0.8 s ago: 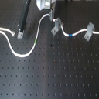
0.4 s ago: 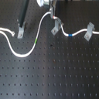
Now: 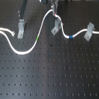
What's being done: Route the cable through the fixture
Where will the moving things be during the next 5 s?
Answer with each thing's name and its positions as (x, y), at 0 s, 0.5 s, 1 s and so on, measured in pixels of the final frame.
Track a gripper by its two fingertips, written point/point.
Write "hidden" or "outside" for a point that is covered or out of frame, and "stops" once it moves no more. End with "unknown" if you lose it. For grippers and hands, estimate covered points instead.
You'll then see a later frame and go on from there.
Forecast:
white cable with colored bands: (40, 31) (42, 30) (43, 29) (43, 28) (43, 27) (43, 26) (43, 27) (43, 27) (42, 28) (42, 28) (42, 29)
robot gripper: (54, 16)/(56, 15) (56, 15)/(58, 14) (56, 13)/(58, 13) (56, 12)/(57, 11) (56, 7)/(57, 7) (56, 3)/(57, 2) (55, 8)/(57, 8) (55, 9)/(57, 9) (56, 10)/(58, 9) (56, 10)/(58, 9) (57, 10)/(58, 9)

